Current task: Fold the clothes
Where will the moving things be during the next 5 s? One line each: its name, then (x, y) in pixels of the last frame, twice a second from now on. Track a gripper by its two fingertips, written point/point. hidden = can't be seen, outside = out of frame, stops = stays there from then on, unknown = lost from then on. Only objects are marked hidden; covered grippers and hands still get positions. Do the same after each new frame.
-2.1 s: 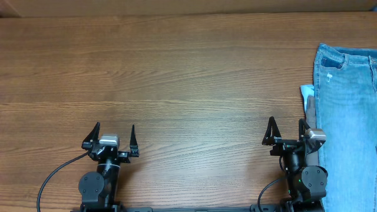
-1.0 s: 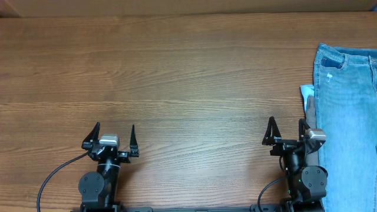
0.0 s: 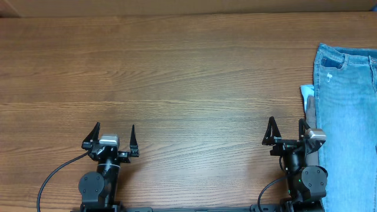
robot's left gripper: (100, 123)/(132, 125) (100, 123)/(132, 125) (112, 121)/(143, 128) (110, 119)/(142, 128) (109, 90)/(141, 98) (119, 81)/(147, 85) (120, 82)/(148, 85) (117, 83)/(145, 86) (109, 86)/(139, 84) stops
robot's right gripper: (270, 118)/(299, 120) (265, 120)/(293, 119) (263, 121)/(290, 120) (266, 118)/(295, 117) (265, 98)/(297, 100) (251, 100)/(279, 100) (251, 103)/(278, 107) (256, 103)/(283, 113) (276, 86)/(307, 100) (278, 89)/(309, 103) (282, 94)/(314, 109)

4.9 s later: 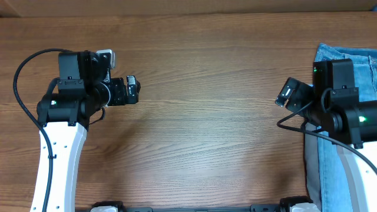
light blue jeans: (350, 128) (350, 128) (350, 128) (350, 128) (350, 128) (350, 129) (351, 128) (352, 127) (348, 128) (339, 133) (339, 131)
robot's left gripper: (108, 88)/(138, 85) (108, 90)/(138, 87) (106, 95)/(136, 92) (106, 97)/(136, 93) stops
robot's right gripper: (281, 93)/(314, 108) (280, 91)/(311, 106) (322, 89)/(348, 113) (323, 79)/(347, 99) (313, 80)/(336, 94) (312, 88)/(329, 99) (325, 94)/(325, 95) (347, 68)/(347, 68) (349, 63)/(352, 65) (315, 74)/(330, 83) (286, 84)/(307, 88)

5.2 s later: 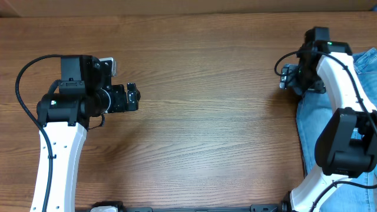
light blue jeans: (339, 131) (339, 131) (339, 131) (337, 123) (332, 105) (310, 110) (283, 120) (257, 131) (264, 144) (268, 151) (267, 145)
robot's left gripper: (109, 98)/(138, 95) (109, 98)/(139, 95) (109, 98)/(139, 95) (109, 98)/(139, 95) (104, 90)/(135, 87) (70, 63)/(111, 61) (55, 62)/(101, 60) (71, 61)/(112, 59) (71, 63)/(112, 62) (77, 77)/(116, 76) (104, 81)/(135, 79)
robot's right gripper: (283, 87)/(308, 90) (297, 100)/(310, 102) (287, 105)/(306, 109) (304, 108)/(304, 108) (318, 37)/(318, 37) (184, 70)/(187, 69) (176, 79)/(197, 73) (180, 86)/(203, 77) (171, 129)/(200, 109) (163, 147)/(183, 118) (165, 139)/(186, 109)

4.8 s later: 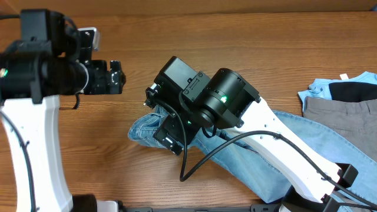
light blue jeans: (268, 151) (266, 135) (266, 135) (265, 134) (268, 129) (269, 125) (264, 128) (242, 135) (219, 143) (206, 148) (204, 149)
robot's left gripper: (92, 82)/(126, 79) (125, 81)/(152, 81) (147, 98)/(168, 100) (141, 84)/(163, 90) (135, 79)/(156, 98) (148, 77)/(163, 104) (147, 69)/(162, 99) (155, 82)/(155, 82) (103, 86)/(105, 86) (58, 99)/(95, 92) (98, 97)/(127, 93)
robot's right gripper: (164, 144)/(184, 115) (158, 122)/(182, 89) (158, 114)/(184, 82) (159, 103)/(187, 71) (171, 76)/(205, 52) (168, 77)/(201, 53) (168, 86)/(200, 58) (163, 99)/(194, 67) (187, 70)/(229, 41) (196, 62)/(241, 36) (198, 59)/(244, 37)

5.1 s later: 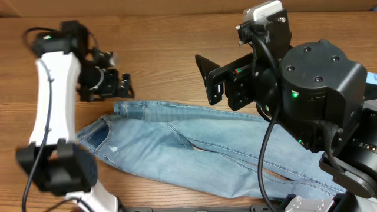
light blue jeans: (204, 150) (204, 150) (203, 150) (202, 151) (202, 151) (201, 151) (192, 149) (168, 139) (163, 138) stops
robot's left gripper: (107, 101)/(135, 97) (132, 109)/(157, 111) (156, 134)/(162, 135) (120, 91)/(120, 91) (100, 91)/(121, 86) (128, 132)/(149, 129) (132, 128)/(132, 128) (102, 103)/(103, 102) (73, 98)/(93, 84) (63, 97)/(85, 85) (83, 98)/(85, 97)
robot's right gripper: (198, 60)/(244, 38) (199, 61)/(245, 39) (199, 61)/(245, 39) (200, 61)/(246, 39) (200, 61)/(246, 39) (202, 65)/(247, 44) (202, 65)/(247, 44) (202, 66)/(247, 44) (203, 69)/(248, 48) (204, 70)/(249, 50) (205, 72)/(249, 53)

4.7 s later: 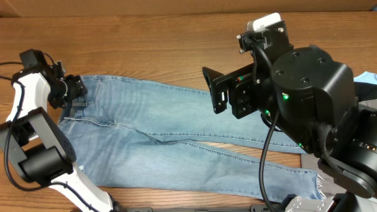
light blue jeans: (163, 138) (163, 138) (161, 139) (159, 140) (158, 140) (155, 142) (154, 143) (154, 143) (154, 143) (154, 142) (153, 140)
robot's left gripper: (69, 100)/(87, 90) (84, 96)/(84, 96) (78, 99)/(87, 95) (69, 103)/(86, 93) (67, 103)/(67, 103) (49, 114)/(49, 114) (19, 86)/(26, 80) (42, 80)/(63, 70) (61, 84)/(89, 74) (70, 92)/(96, 82) (78, 96)/(106, 87)
robot's right gripper: (205, 72)/(249, 53) (205, 72)/(249, 54) (205, 73)/(250, 55) (205, 73)/(250, 55) (205, 73)/(250, 55) (226, 50)/(270, 47) (267, 35)/(303, 48) (275, 62)/(301, 72) (255, 104)/(278, 113) (256, 106)/(274, 114) (257, 85)/(257, 85)

